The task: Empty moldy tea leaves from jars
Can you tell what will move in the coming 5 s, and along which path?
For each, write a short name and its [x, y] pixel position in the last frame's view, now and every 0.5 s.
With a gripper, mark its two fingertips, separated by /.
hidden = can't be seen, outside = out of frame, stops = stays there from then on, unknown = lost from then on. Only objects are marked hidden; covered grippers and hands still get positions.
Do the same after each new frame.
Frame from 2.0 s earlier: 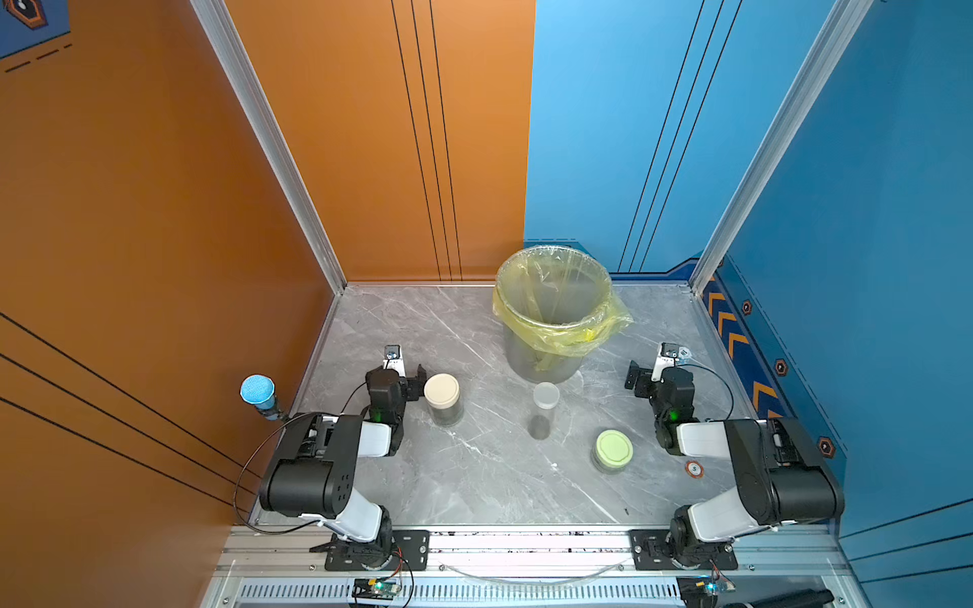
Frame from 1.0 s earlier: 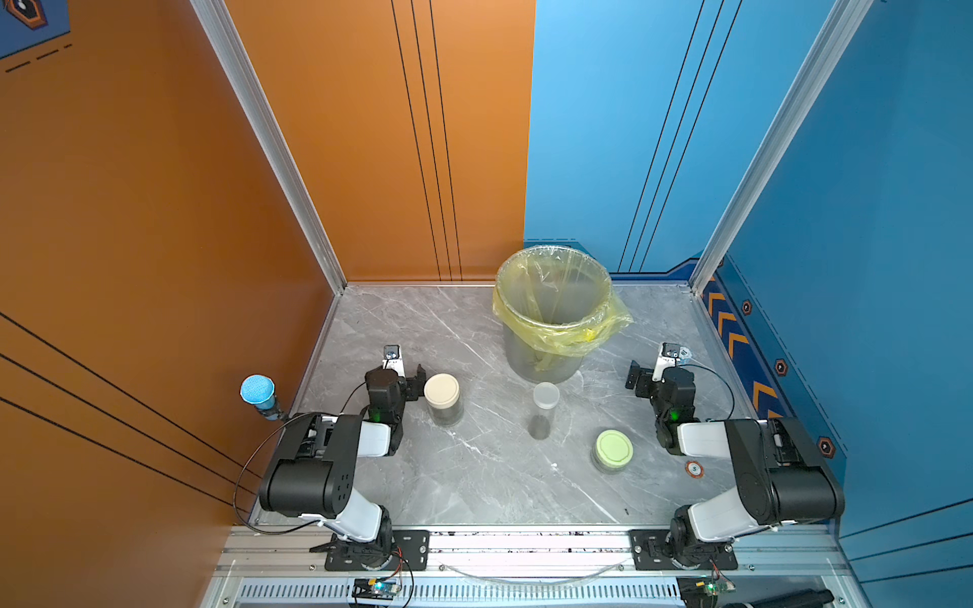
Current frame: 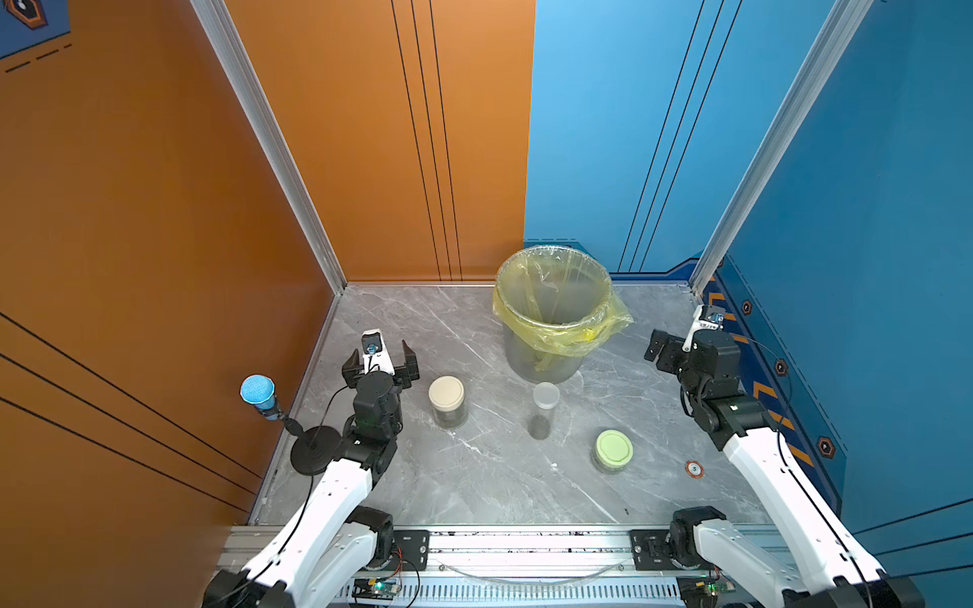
clear jar with tea leaves: [448, 404] [448, 404] [448, 404] [448, 404] [448, 404] [450, 397] [452, 385] [505, 321] [506, 334] [509, 325] [506, 324]
beige jar lid: [445, 394] [445, 394] [445, 394] hidden hidden hidden [452, 372] [523, 302] [526, 316] [532, 307] [527, 306]
robot's left gripper: [359, 351]/[403, 343] [351, 363]/[401, 357] [344, 367]/[395, 365] [326, 381]/[379, 377] [325, 387]/[378, 383] [327, 388]/[381, 385] [368, 375]/[418, 388] [445, 353]/[480, 388] [491, 321]/[516, 360] [501, 314]/[524, 354] [507, 317]/[526, 351]
robot's right gripper: [654, 333]/[698, 345] [560, 355]/[602, 335] [471, 402]/[503, 369] [437, 411]/[465, 380] [433, 413]/[461, 384] [436, 409]/[459, 386] [442, 393]/[467, 372] [503, 322]/[528, 306] [509, 332]/[531, 322] [514, 321]/[532, 314] [510, 321]/[528, 315]

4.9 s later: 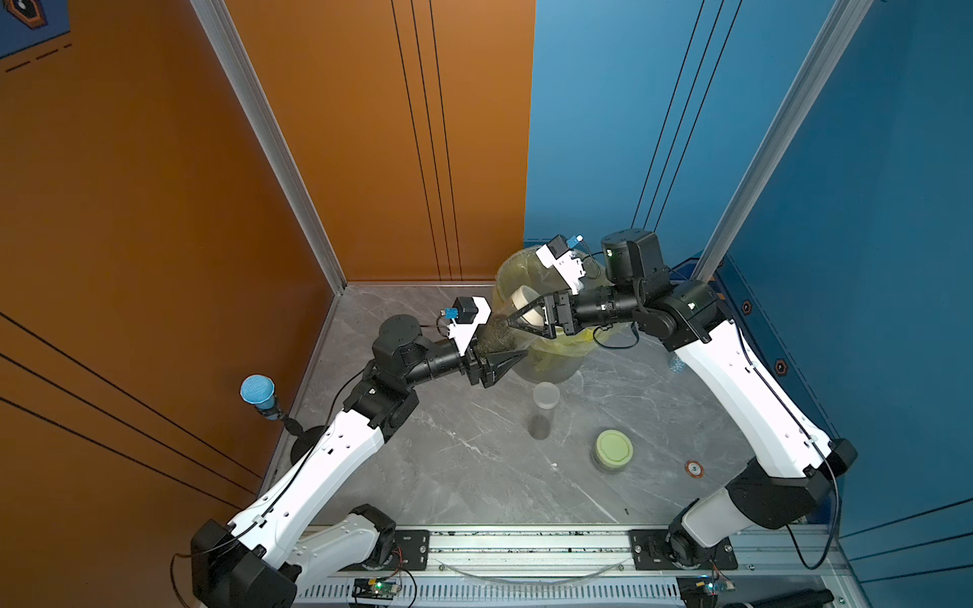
clear jar with tea leaves: [506, 324] [505, 327] [506, 332] [509, 314] [508, 295] [514, 291] [517, 288] [514, 292] [509, 285] stops
beige jar lid: [528, 306] [526, 310] [527, 315] [532, 304] [534, 288] [538, 284] [541, 280] [537, 278] [530, 270] [530, 271] [537, 276]
robot's left gripper: [507, 317]/[526, 351] [504, 320]/[524, 354] [496, 318]/[518, 353] [493, 294]/[513, 332] [494, 277]/[513, 314] [499, 272]/[517, 310] [502, 268]/[519, 307] [502, 278]/[519, 315] [487, 260]/[505, 291] [503, 276]/[522, 316] [495, 263]/[512, 299]
robot's right gripper: [510, 321]/[528, 315] [508, 323]/[527, 316] [533, 292]/[551, 292] [557, 271]/[568, 282] [533, 286]/[546, 296] [530, 277]/[541, 285] [533, 273]/[543, 281] [531, 280]/[539, 278] [534, 289]/[543, 280] [564, 263]/[571, 274] [549, 276]/[556, 290]

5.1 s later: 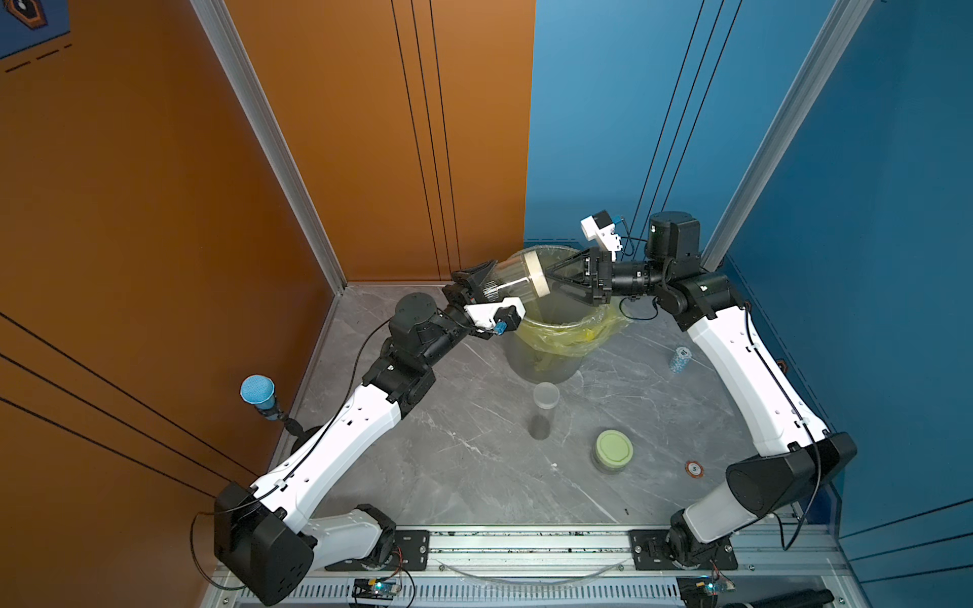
clear jar with tea leaves: [511, 280] [511, 279] [509, 285] [506, 296] [504, 291] [484, 271] [470, 266] [467, 269] [470, 273] [473, 268] [477, 258]
beige jar lid: [537, 274] [537, 271] [534, 275] [531, 281] [529, 277] [523, 374] [512, 449] [517, 477] [529, 470] stops
robot's left gripper: [495, 262]/[512, 298] [494, 260]/[512, 295] [492, 262]/[510, 298] [491, 276]/[509, 314] [497, 282]/[506, 314] [473, 258]/[488, 285] [460, 261]/[484, 283] [457, 265]/[483, 285] [458, 267]/[485, 288] [462, 263]/[489, 285] [468, 254]/[495, 277]
robot's right gripper: [546, 273]/[553, 287] [530, 264]/[536, 277] [527, 267]/[533, 279] [523, 279]/[530, 282] [522, 286]/[528, 277] [524, 294]/[532, 280] [528, 283]/[541, 278] [524, 296]/[541, 295] [527, 290]/[543, 286] [520, 296]/[537, 291] [517, 287]/[536, 285]

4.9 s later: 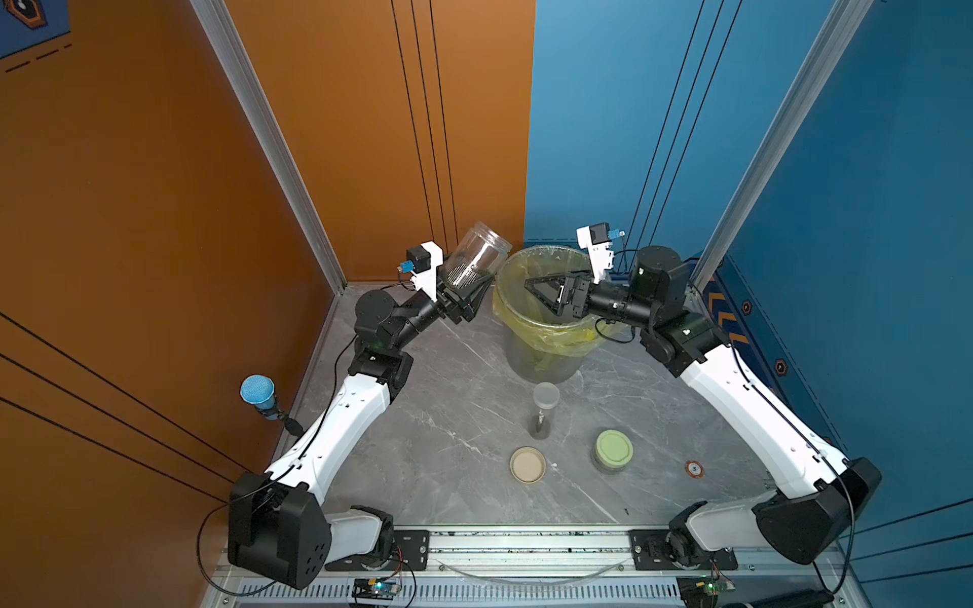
clear jar with tea leaves: [476, 258] [483, 256] [488, 258] [491, 262] [497, 268] [500, 271] [503, 268] stops
robot's left gripper: [464, 253]/[492, 275] [471, 252]/[498, 274] [478, 253]/[505, 276] [479, 256]/[505, 278] [483, 267]/[509, 287] [490, 272]/[514, 293] [495, 268]/[518, 293] [502, 267]/[523, 293] stops
robot's right gripper: [526, 284]/[546, 279] [531, 264]/[549, 265] [526, 264]/[542, 266] [554, 314]/[589, 277] [551, 310]/[558, 274] [524, 302]/[518, 273] [520, 288]/[508, 262] [517, 282]/[503, 259] stops

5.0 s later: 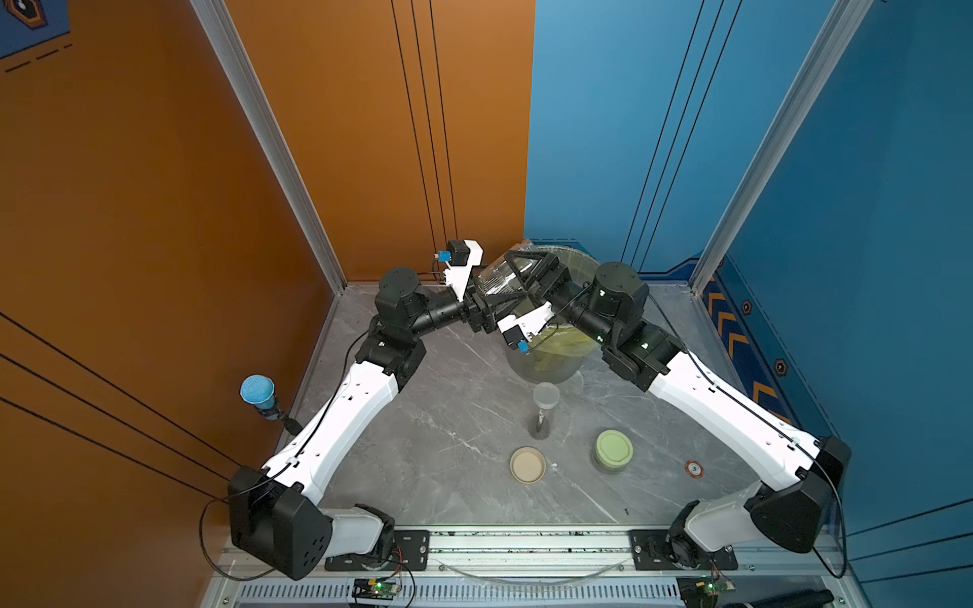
clear jar with tea leaves: [508, 271] [508, 272] [508, 272] [501, 267] [494, 258] [501, 256] [509, 255] [515, 257] [514, 261] [525, 263] [528, 266]
robot's left gripper: [504, 268]/[524, 294] [503, 268]/[523, 294] [502, 268]/[522, 294] [498, 262]/[519, 289] [485, 252]/[508, 279] [488, 247]/[511, 273] [500, 247]/[523, 275] [508, 249]/[530, 278] [502, 252]/[529, 286] [492, 260]/[517, 299] [502, 273]/[523, 307]
robot's right gripper: [520, 275]/[507, 254] [519, 276]/[507, 255] [519, 276]/[507, 255] [515, 281]/[507, 252] [543, 290]/[573, 244] [579, 249]/[607, 251] [524, 248]/[539, 261] [505, 242]/[518, 253] [503, 246]/[517, 256] [514, 252]/[532, 262] [515, 257]/[536, 262]

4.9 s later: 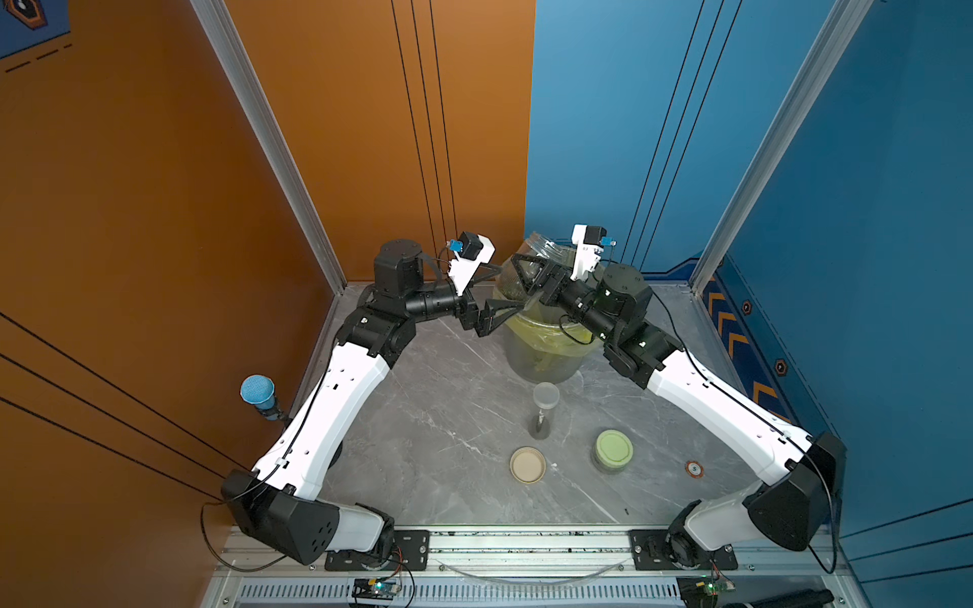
clear jar with tea leaves: [528, 266] [528, 264] [536, 252] [539, 245] [537, 246] [536, 248] [535, 249] [533, 252] [523, 262] stops
robot's left gripper: [501, 270]/[522, 305] [507, 269]/[530, 303] [504, 265]/[534, 298] [499, 254]/[532, 286] [503, 259]/[534, 294] [504, 248]/[536, 283] [507, 248]/[537, 281] [508, 250]/[534, 278] [498, 264]/[523, 290] stops
robot's right gripper: [515, 257]/[535, 263] [517, 254]/[535, 262] [533, 232]/[543, 247] [537, 224]/[540, 242] [533, 227]/[537, 245] [530, 231]/[535, 249] [530, 232]/[534, 250] [530, 232]/[534, 251] [519, 246]/[525, 264] stops

